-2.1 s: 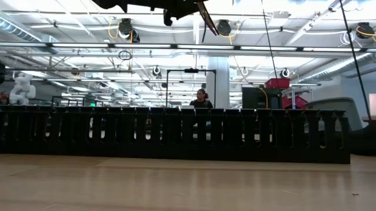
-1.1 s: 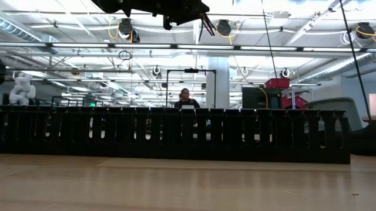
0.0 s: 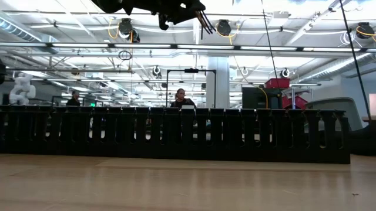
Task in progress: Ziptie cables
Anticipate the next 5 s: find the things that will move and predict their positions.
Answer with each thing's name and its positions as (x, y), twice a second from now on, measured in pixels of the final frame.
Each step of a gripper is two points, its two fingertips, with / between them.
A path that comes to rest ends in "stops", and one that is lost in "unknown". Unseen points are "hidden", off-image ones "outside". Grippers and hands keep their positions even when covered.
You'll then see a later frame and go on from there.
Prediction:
multicolored cable bundle: (201, 13) (206, 13) (201, 12) (187, 12) (193, 9) (194, 17) (189, 30) (184, 44) (182, 54) (182, 60) (184, 72)
robot's left gripper: (199, 14)/(205, 7) (203, 17)/(210, 10) (202, 11)/(207, 6) (196, 22)/(196, 22) (154, 27)/(154, 26) (89, 28)/(89, 27) (28, 54)/(27, 53) (16, 90)/(15, 90) outside (15, 84)/(14, 84) (3, 116)/(2, 116)
robot's right gripper: outside outside outside outside (264, 7)/(264, 7) outside (319, 14)/(318, 16) (355, 30)/(353, 32) (334, 37)/(334, 39) (337, 47)/(336, 48) (347, 56)/(346, 57)

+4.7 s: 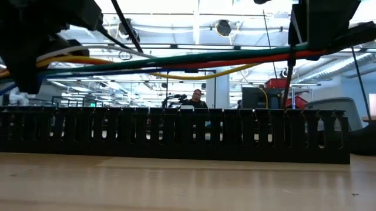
multicolored cable bundle: (182, 62) (185, 79) (185, 99) (183, 115) (180, 123) (178, 126) (174, 127) (171, 128) stops
black slotted cable duct: (175, 134) (175, 134) (174, 133) (170, 132) (169, 132) (167, 132) (161, 132) (158, 132) stops
robot's left gripper: (16, 95)/(14, 94) (1, 126)/outside (3, 127)/(1, 127) outside outside outside outside outside outside outside outside
robot's right gripper: (342, 53)/(341, 54) (342, 59)/(342, 60) (345, 112)/(344, 113) (308, 122)/(308, 122) (322, 135)/(322, 135) (311, 132)/(309, 134) (308, 131)/(306, 133) (295, 128)/(293, 130) (269, 121)/(269, 124) (264, 140)/(265, 141) (266, 141)/(266, 141)

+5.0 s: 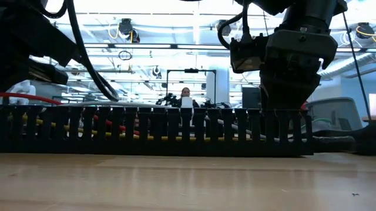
multicolored cable bundle: (169, 129) (169, 129) (175, 131) (176, 137) (173, 138) stops
black slotted cable duct: (157, 131) (157, 131) (163, 131) stops
robot's left gripper: outside outside outside outside outside outside outside (41, 42)/(26, 29) (44, 40)/(28, 26) (47, 36)/(31, 19) (46, 36)/(30, 19)
robot's right gripper: (266, 141)/(266, 141) (270, 142)/(270, 142) (276, 143)/(276, 143) (277, 143)/(276, 143) (272, 142)/(272, 142) (282, 116)/(275, 122) (230, 34)/(234, 53) (158, 91)/(174, 95) (156, 125)/(175, 127) (152, 133)/(173, 134) (167, 140)/(185, 139)

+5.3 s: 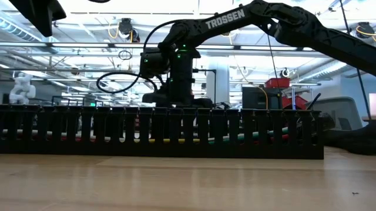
plastic bag of black zip ties: (357, 139) (357, 139) (351, 138) (350, 135) stops
robot's left gripper: (46, 36)/(30, 19) (46, 36)/(30, 19) (47, 36)/(31, 20) (49, 36)/(33, 21) (49, 36)/(33, 21) (50, 36)/(36, 21) (49, 37)/(39, 21) (49, 39)/(41, 24) (47, 42)/(38, 27) (46, 42)/(37, 27) (44, 42)/(35, 26)
robot's right gripper: (172, 141)/(188, 140) (179, 142)/(190, 140) (180, 118)/(188, 117) (175, 65)/(180, 67) (198, 10)/(200, 14) (185, 78)/(190, 78) (192, 118)/(197, 118) (180, 121)/(185, 121) (189, 134)/(193, 133) (204, 134)/(205, 133) (206, 122)/(206, 122)

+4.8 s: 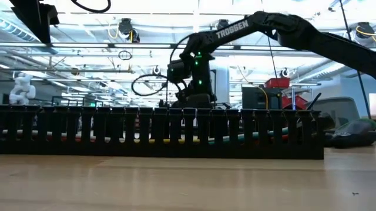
long black duct cover: hidden hidden hidden hidden hidden hidden (198, 101) (195, 89) (191, 76) (186, 72) (181, 68)
robot's left gripper: (45, 42)/(36, 27) (33, 41)/(21, 23) (33, 41)/(21, 24) (38, 42)/(30, 25) (38, 42)/(33, 26) (40, 40)/(36, 22) (74, 35)/(70, 20) (114, 29)/(112, 24) (113, 67)/(108, 60) (129, 92)/(130, 94) (136, 96)/(138, 100)
robot's right gripper: (207, 126)/(207, 126) (209, 90)/(209, 90) (220, 103)/(223, 106) (227, 117)/(230, 117) (226, 136)/(231, 135) (237, 140)/(237, 140) (235, 103)/(235, 103) (244, 51)/(244, 51) (238, 48)/(238, 48) (232, 45)/(232, 45) (225, 41)/(225, 41)

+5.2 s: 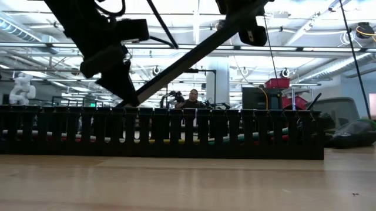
long black duct cover: (179, 67) (179, 63) (176, 49) (170, 48) (165, 61) (172, 53) (200, 63) (195, 30) (167, 2) (176, 4) (173, 2)
robot's left gripper: (136, 99)/(137, 104) (145, 93)/(146, 94) (105, 94)/(104, 94) (103, 86)/(102, 85) (116, 82)/(116, 82) (130, 68)/(129, 68) (138, 66)/(132, 65) (112, 18)/(109, 19) (108, 11)/(101, 16) (115, 15)/(107, 21) (121, 15)/(111, 21)
robot's right gripper: (221, 38)/(221, 38) (212, 20)/(212, 20) outside outside/(254, 2) (239, 20)/(234, 27) (234, 43)/(233, 45) (248, 49)/(248, 49) (233, 25)/(233, 25) outside outside outside

